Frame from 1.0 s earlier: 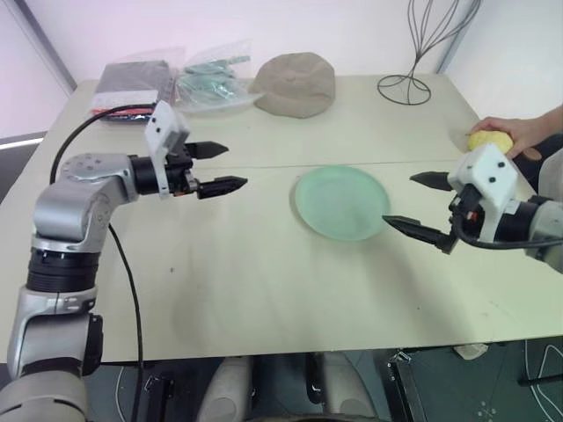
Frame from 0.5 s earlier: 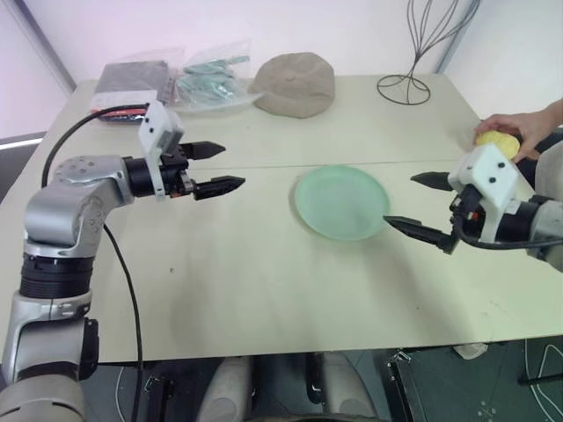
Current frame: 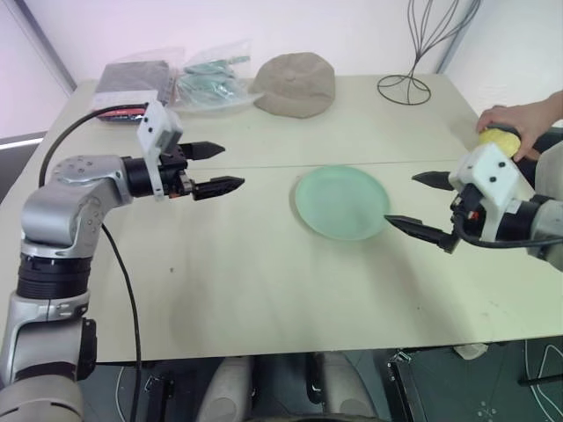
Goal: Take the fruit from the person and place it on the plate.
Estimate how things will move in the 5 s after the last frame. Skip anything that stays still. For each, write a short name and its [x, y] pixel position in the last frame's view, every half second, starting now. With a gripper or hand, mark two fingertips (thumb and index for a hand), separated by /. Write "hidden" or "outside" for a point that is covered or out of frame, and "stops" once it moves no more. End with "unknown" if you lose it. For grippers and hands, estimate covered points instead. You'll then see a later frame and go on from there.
yellow pear-shaped fruit: [499, 144] [431, 84] [295, 71] [264, 75] [262, 80] [263, 85] [262, 88] [262, 92] [285, 112] [336, 175] [341, 204]
left gripper: [225, 149]/[245, 180] [225, 149]/[245, 180] [224, 142]/[247, 171] [233, 121]/[255, 138] [245, 96]/[265, 96] [252, 90]/[271, 86] [259, 88]/[277, 87] [259, 90]/[275, 86] [281, 98]/[297, 118] [336, 159]/[345, 187] [345, 189]/[349, 218]
right gripper: [411, 178]/[384, 216] [412, 177]/[384, 216] [418, 141]/[381, 176] [415, 139]/[377, 173] [411, 144]/[374, 178] [412, 144]/[376, 178] [414, 142]/[377, 177] [415, 144]/[378, 178] [414, 144]/[377, 178] [417, 154]/[381, 188] [421, 184]/[387, 219]
person's hand: [515, 160]/[478, 131] [452, 92]/[404, 76] [317, 95]/[266, 51] [286, 100]/[234, 53] [286, 105]/[233, 59] [285, 110]/[233, 65] [285, 113]/[233, 69] [285, 117]/[233, 72] [395, 106]/[375, 106] [458, 135]/[446, 131] [469, 142]/[460, 136]

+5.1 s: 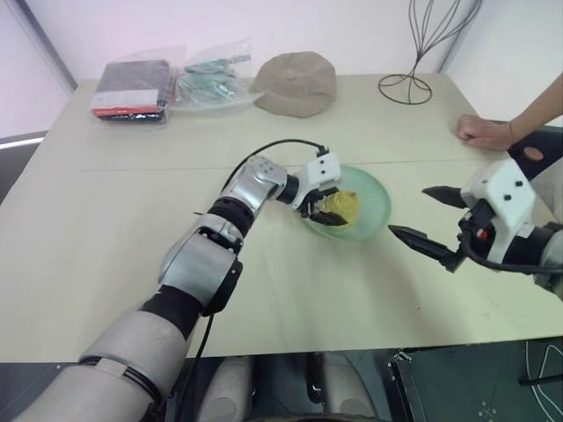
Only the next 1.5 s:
left gripper: [345, 193]/[347, 222] [330, 158]/[339, 189] [312, 114]/[325, 146] [263, 113]/[272, 151]
right gripper: [421, 191]/[388, 226] [417, 201]/[385, 237] [417, 205]/[385, 241] [417, 209]/[385, 245]

